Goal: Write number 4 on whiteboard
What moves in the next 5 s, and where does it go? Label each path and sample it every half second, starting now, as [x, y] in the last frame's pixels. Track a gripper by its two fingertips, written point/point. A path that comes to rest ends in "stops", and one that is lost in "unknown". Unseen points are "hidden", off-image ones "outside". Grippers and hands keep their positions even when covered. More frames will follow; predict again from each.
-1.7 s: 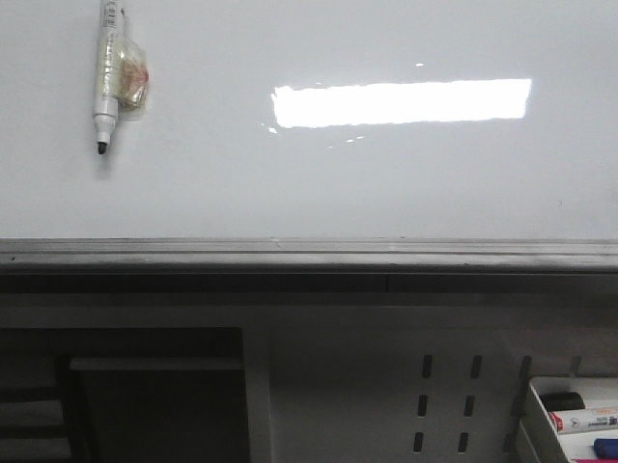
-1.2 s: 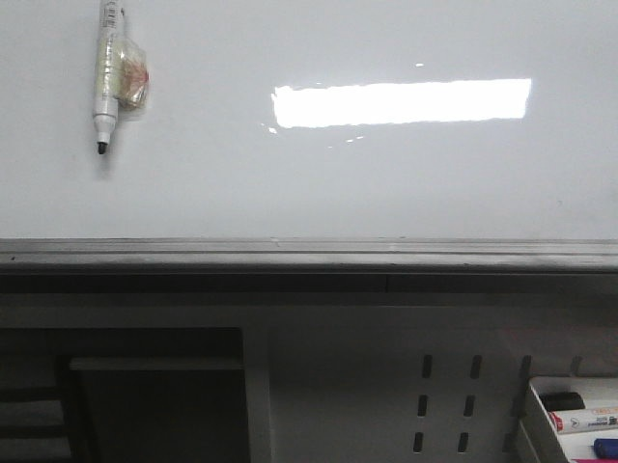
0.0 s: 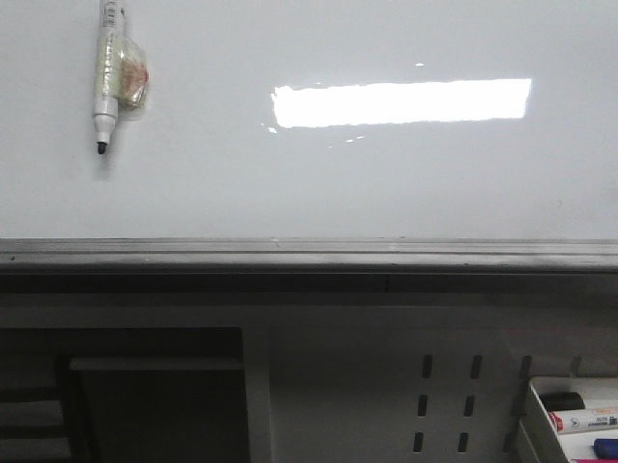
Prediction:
white marker with taped red magnet: [112, 69] [112, 69] [112, 69] [112, 69] [112, 69] [112, 69] [121, 60] [176, 69] [265, 103] [304, 102] [300, 98]
robot's left gripper: outside outside outside outside [73, 42]/[108, 15] [97, 61]/[126, 41] [122, 67]/[130, 61] [157, 33]/[163, 30] [273, 113]/[280, 121] [289, 119]/[297, 128] [286, 111]/[293, 120]
robot's right gripper: outside outside outside outside outside outside outside outside outside outside [324, 29]/[346, 64]

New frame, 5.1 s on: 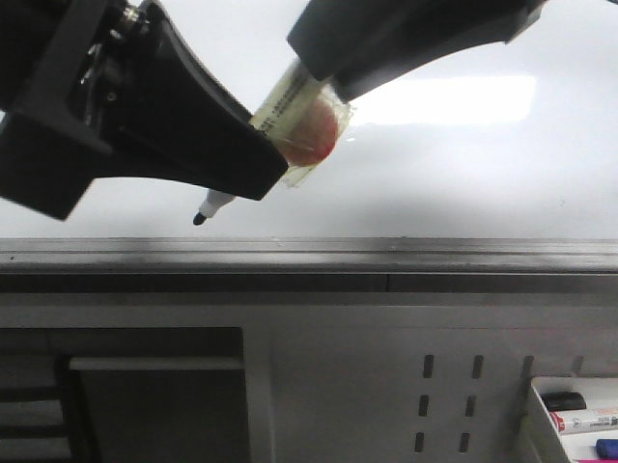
white marker with taped red magnet: [298, 96] [290, 103] [339, 32] [324, 3] [362, 7] [418, 16] [389, 28] [339, 39] [291, 37] [270, 27] [244, 18]
robot's left gripper: [285, 111]/[293, 120] [284, 111]/[295, 123] outside outside outside outside outside outside outside outside [234, 14]/[252, 22]
robot's right gripper: [329, 39]/[345, 63] [340, 55]/[347, 65] outside outside [317, 5]/[330, 7] [404, 10]/[418, 11] outside [367, 63]/[380, 65] outside outside outside

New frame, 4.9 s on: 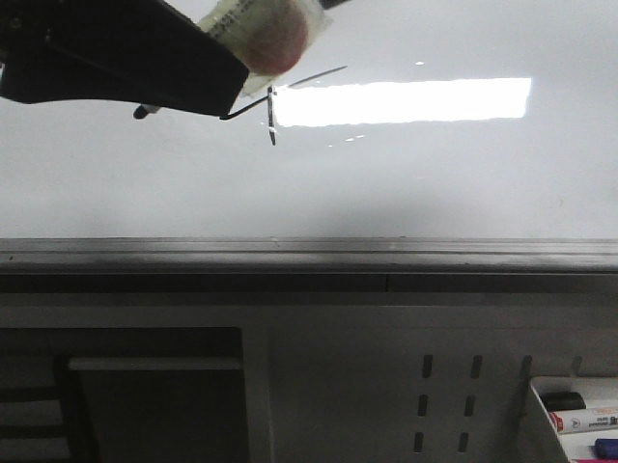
white marker with taped red magnet: [252, 19] [212, 11] [151, 7] [52, 23] [110, 58] [106, 68] stops
robot's left gripper: [232, 12]/[254, 23] [245, 26]/[252, 32] outside [66, 29]/[79, 27] [115, 60]/[129, 59] [95, 62]/[149, 57] outside outside outside outside outside

